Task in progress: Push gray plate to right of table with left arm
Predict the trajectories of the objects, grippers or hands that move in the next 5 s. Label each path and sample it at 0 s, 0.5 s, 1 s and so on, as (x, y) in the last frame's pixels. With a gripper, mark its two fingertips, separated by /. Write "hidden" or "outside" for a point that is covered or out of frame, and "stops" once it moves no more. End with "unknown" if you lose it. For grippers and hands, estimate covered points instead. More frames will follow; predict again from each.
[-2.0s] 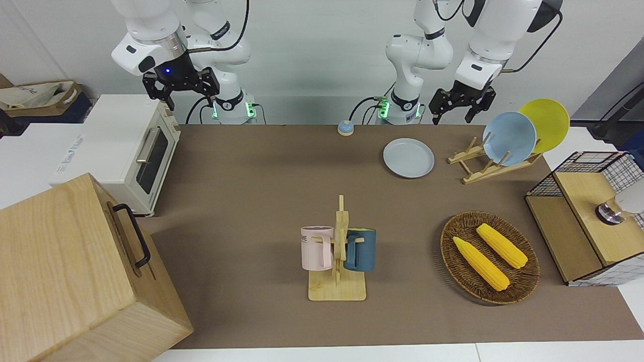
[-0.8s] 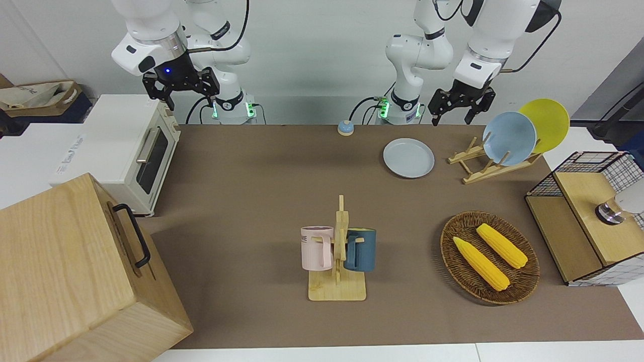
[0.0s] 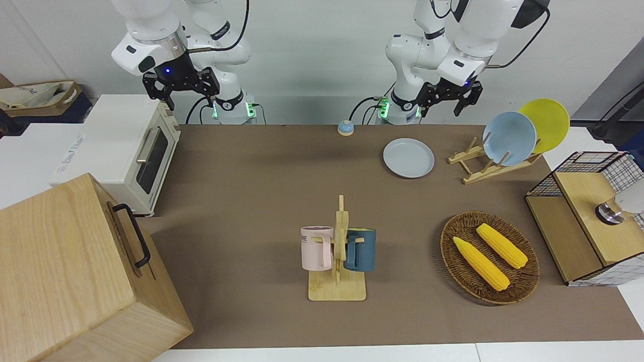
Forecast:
robot's left gripper: (424, 116)/(454, 114) (418, 109)/(448, 108) (414, 110)/(442, 110) (416, 114)/(443, 115) (417, 124)/(443, 124) (423, 132)/(449, 132) (425, 137)/(450, 137) (425, 145)/(449, 144) (426, 153)/(450, 152) (424, 160)/(447, 159) (422, 162)/(445, 161)

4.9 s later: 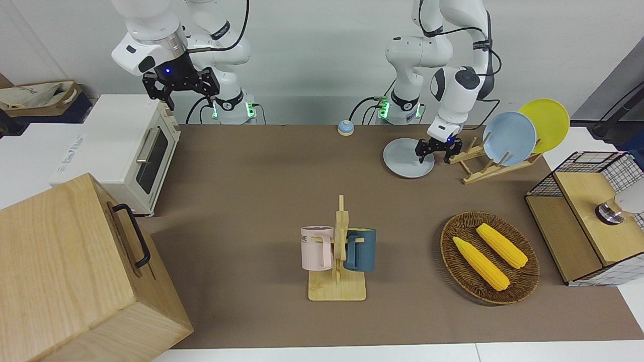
gray plate: (409, 158) (409, 158) (407, 164) (406, 164) (382, 164) (364, 162) (345, 163) (320, 167) (299, 170) (284, 172) (269, 171)
robot's left gripper: (422, 162)/(445, 161) (428, 164)/(437, 164) (431, 164)/(432, 164) (430, 164)/(430, 164) (406, 163)/(406, 163) (386, 160)/(386, 160) (369, 160)/(369, 160) (344, 163)/(344, 163) (323, 166)/(323, 166) (308, 167)/(309, 167) (293, 165)/(293, 165)

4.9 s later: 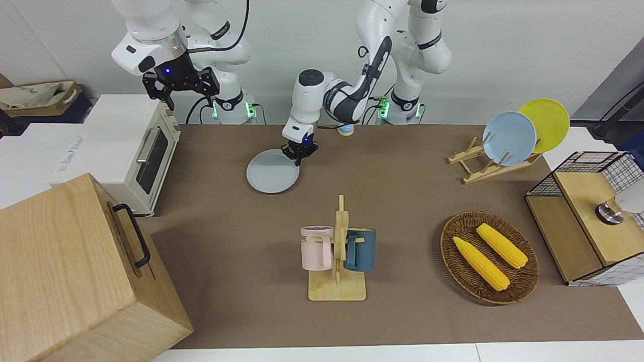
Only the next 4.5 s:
gray plate: (273, 171) (261, 170) stops
robot's left gripper: (297, 166)/(297, 166) (285, 165)/(285, 165) (278, 166)/(288, 165) (273, 164)/(296, 160) (293, 161)/(318, 157) (334, 146)/(361, 144) (365, 135)/(394, 134) (403, 127)/(432, 128) (435, 123)/(465, 124) (457, 117)/(488, 120)

